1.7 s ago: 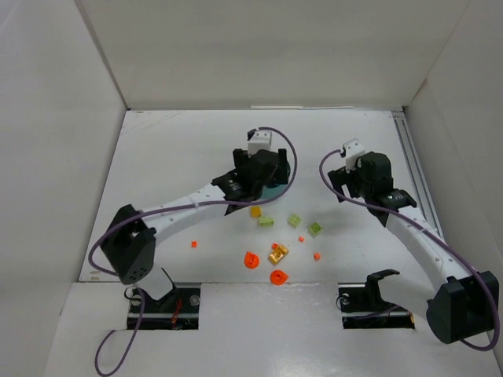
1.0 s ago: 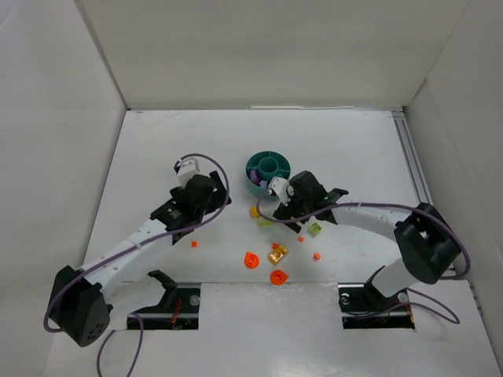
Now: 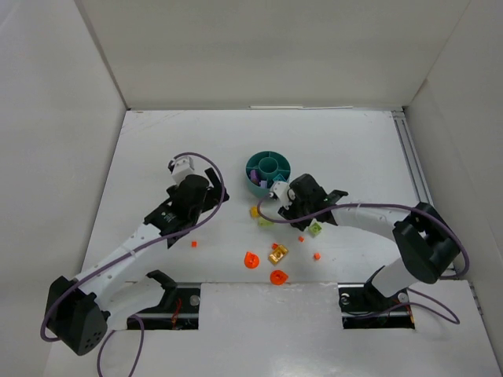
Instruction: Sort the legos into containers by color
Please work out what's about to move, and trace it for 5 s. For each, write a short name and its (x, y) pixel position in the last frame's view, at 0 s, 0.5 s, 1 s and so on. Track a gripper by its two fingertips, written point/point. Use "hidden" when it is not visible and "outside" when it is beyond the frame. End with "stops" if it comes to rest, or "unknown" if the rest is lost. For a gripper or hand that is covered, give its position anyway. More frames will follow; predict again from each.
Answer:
lime green rectangular brick: (266, 221) (266, 221) (266, 221) (266, 221) (266, 221) hidden hidden hidden hidden hidden (284, 176)
robot's left gripper: (198, 199)/(223, 188) (197, 195)/(221, 185) (195, 187)/(221, 178) (198, 186)/(223, 178) (210, 188)/(236, 184) (251, 215)/(277, 219) (255, 220)/(279, 220) (255, 219)/(274, 219) (260, 219)/(272, 220) (270, 190)/(283, 191) (277, 168)/(286, 170)
robot's right gripper: (291, 224)/(296, 217) (291, 161)/(297, 153) (282, 162)/(284, 153) (281, 168)/(282, 154) (288, 162)/(294, 144) (320, 162)/(336, 146) (330, 162)/(348, 148) (329, 164)/(347, 150) (329, 164)/(348, 149) (324, 172)/(340, 156) (306, 183)/(314, 159)

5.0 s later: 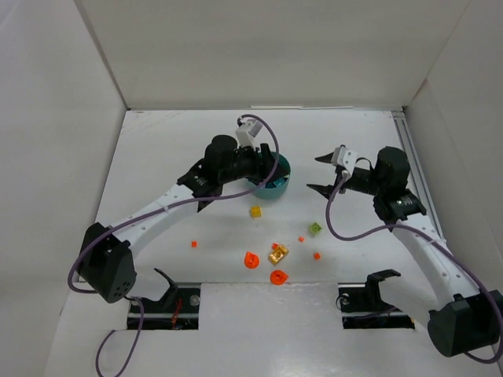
lime green rectangular brick: (284, 176) (286, 167) (288, 159) hidden hidden (389, 161) (389, 161) hidden (306, 145) (281, 160) (281, 162)
robot's left gripper: (277, 168)/(286, 170) (285, 150)/(295, 153) (276, 151)/(288, 158) (279, 156)/(289, 164) (257, 130)/(281, 142) (217, 148)/(243, 150) (209, 150)/(235, 150) (206, 151)/(232, 151) (202, 155)/(228, 154) (203, 160)/(228, 159) (202, 161)/(228, 160)
robot's right gripper: (306, 183)/(314, 159) (310, 179)/(319, 155) (324, 173)/(337, 151) (325, 171)/(339, 151) (357, 145)/(379, 137) (384, 154)/(403, 145) (385, 163)/(397, 157) (382, 163)/(388, 160) (310, 148)/(312, 144) (282, 165)/(283, 161) (282, 164)/(283, 159)

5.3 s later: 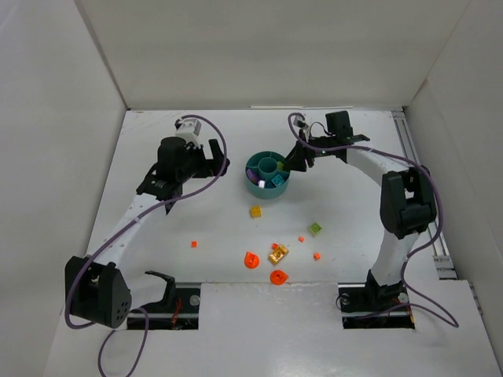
lime green square brick: (314, 229) (314, 229) (314, 229) hidden hidden hidden (281, 164) stops
robot's left gripper: (203, 161)/(228, 161) (204, 165)/(230, 165) (216, 193)/(240, 191) (219, 193)/(243, 193) (219, 195)/(244, 194) (222, 199)/(246, 198) (234, 198)/(259, 199) (242, 200)/(267, 202) (248, 211)/(267, 211) (253, 214)/(260, 214) (250, 187)/(258, 187)
robot's right gripper: (282, 168)/(284, 161) (298, 172)/(312, 152) (304, 234)/(320, 217) (311, 231)/(318, 225) (297, 191)/(302, 184) (284, 167)/(287, 159) (282, 169)/(284, 158) (286, 168)/(292, 151) (319, 154)/(333, 139) (322, 156)/(337, 142) (334, 158)/(354, 142)

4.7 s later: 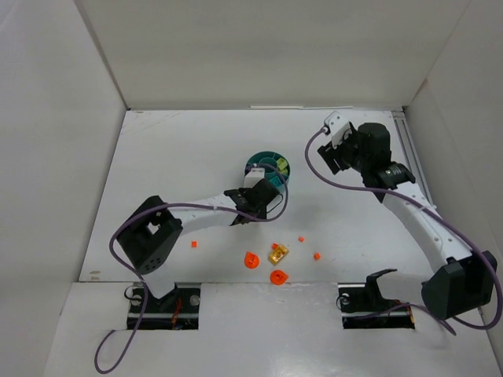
golden yellow long brick: (278, 254) (278, 254) (278, 254) (278, 254) (278, 254) (278, 254) hidden (278, 254) hidden hidden (251, 147)
tiny orange brick: (274, 246) (274, 246) (274, 246) (274, 246) (274, 246) (274, 246) hidden hidden (240, 215) stops
robot's left gripper: (252, 213)/(259, 213) (241, 151)/(249, 150) (249, 150)/(257, 150) (255, 151)/(263, 151) (248, 152)/(270, 153) (219, 167)/(247, 164) (212, 187)/(239, 182) (210, 186)/(238, 181) (208, 187)/(236, 181) (185, 189)/(210, 177) (189, 191)/(214, 180)
robot's right gripper: (324, 156)/(339, 142) (342, 160)/(368, 143) (346, 162)/(371, 148) (347, 162)/(373, 148) (344, 163)/(369, 148) (279, 221)/(288, 194) (287, 266)/(290, 239) (275, 259)/(277, 235) (274, 250)/(274, 240) (266, 183)/(269, 174) (251, 144)/(255, 135)

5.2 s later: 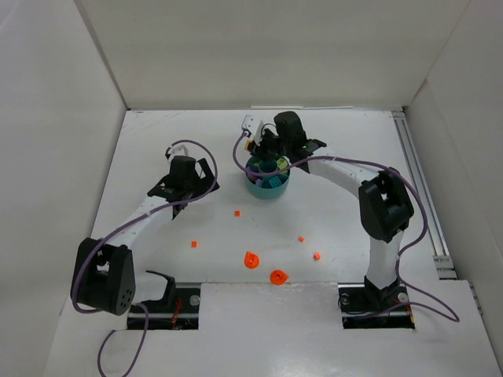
golden yellow long brick: (251, 147) hidden hidden (255, 158) (255, 158) (255, 158) (255, 158) (255, 158) hidden (255, 158) (255, 158)
robot's left gripper: (191, 194)/(215, 183) (193, 192)/(217, 182) (195, 192)/(220, 182) (219, 199)/(239, 196) (232, 209)/(244, 208) (235, 212)/(240, 212) (238, 214)/(241, 214) (260, 160)/(263, 160) (261, 160)/(274, 161) (229, 172)/(258, 169) (199, 205)/(227, 196)
robot's right gripper: (250, 152)/(254, 144) (252, 158)/(255, 149) (250, 159)/(256, 144) (292, 143)/(315, 123) (322, 161)/(348, 146) (329, 165)/(356, 152) (332, 167)/(359, 154) (338, 167)/(366, 154) (335, 172)/(361, 159) (284, 212)/(298, 186) (254, 272)/(253, 245)

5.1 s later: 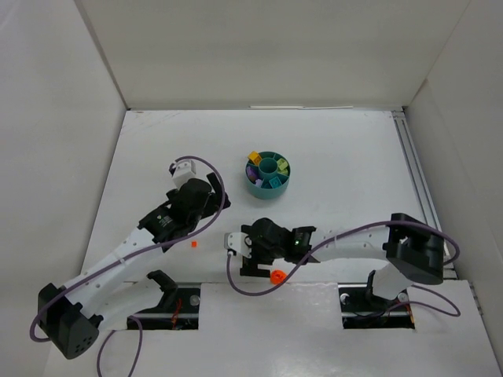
round orange lego piece: hidden hidden hidden hidden hidden hidden (253, 251) (262, 216) (272, 162) (267, 164) hidden
robot's left gripper: (199, 205)/(226, 195) (198, 206)/(224, 195) (197, 206)/(224, 195) (198, 206)/(225, 196) (198, 206)/(225, 196) (199, 207)/(226, 196) (200, 208)/(227, 198) (200, 206)/(227, 195) (192, 205)/(217, 192) (192, 215)/(216, 200) (188, 231)/(210, 214)
robot's right gripper: (250, 270)/(251, 242) (248, 264)/(252, 240) (251, 259)/(253, 245) (250, 262)/(254, 240) (249, 257)/(251, 245) (254, 255)/(256, 246) (253, 254)/(255, 246) (265, 223)/(268, 215) (273, 163)/(278, 155) (268, 165)/(272, 157) (268, 166)/(277, 152)

